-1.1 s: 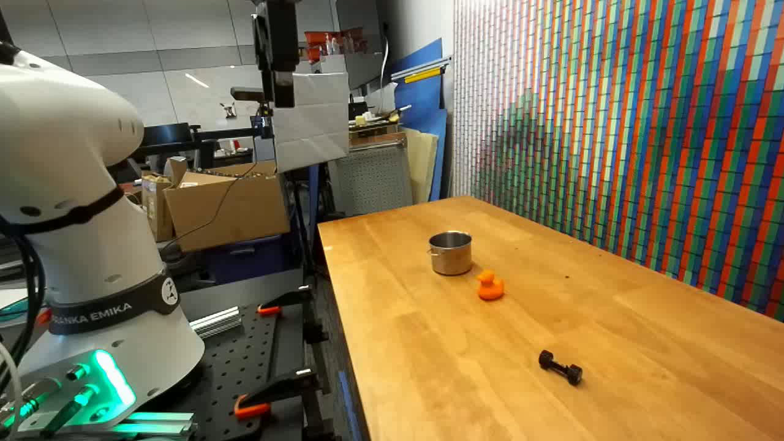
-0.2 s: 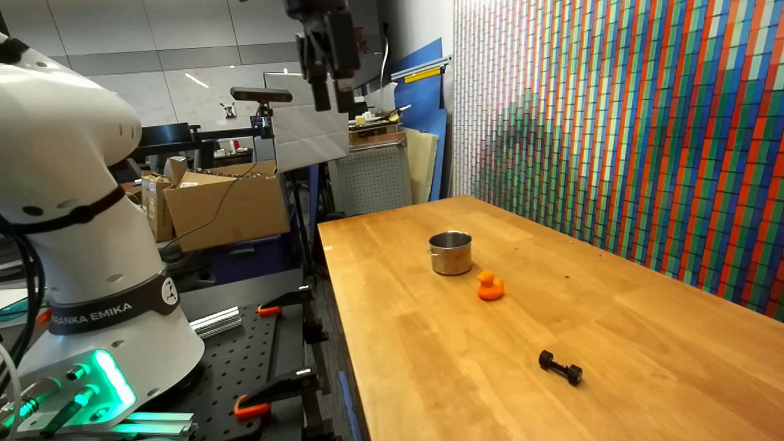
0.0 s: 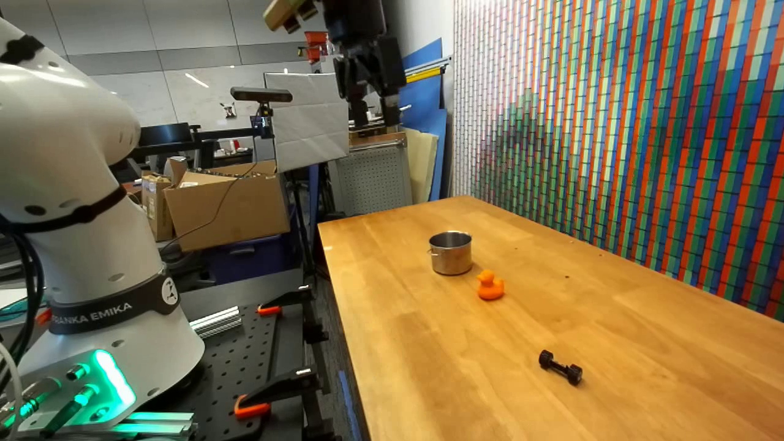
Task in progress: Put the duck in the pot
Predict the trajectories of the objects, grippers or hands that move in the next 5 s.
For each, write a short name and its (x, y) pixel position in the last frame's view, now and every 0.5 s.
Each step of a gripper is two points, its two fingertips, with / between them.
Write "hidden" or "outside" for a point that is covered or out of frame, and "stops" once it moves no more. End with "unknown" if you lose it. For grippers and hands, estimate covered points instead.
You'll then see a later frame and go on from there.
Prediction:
orange rubber duck: (490, 287) (490, 287) (490, 287) (490, 287) (490, 287) (489, 285) (483, 275) (460, 236) hidden hidden hidden
gripper: (393, 125)/(364, 127) (473, 180)/(436, 179) (522, 249)/(484, 239) (500, 285)/(468, 269) (495, 289)/(466, 274) (501, 299)/(485, 291) (491, 282)/(479, 276) (469, 239)/(457, 234) (446, 245)/(430, 237) (465, 222)/(438, 212) (451, 188)/(423, 183)

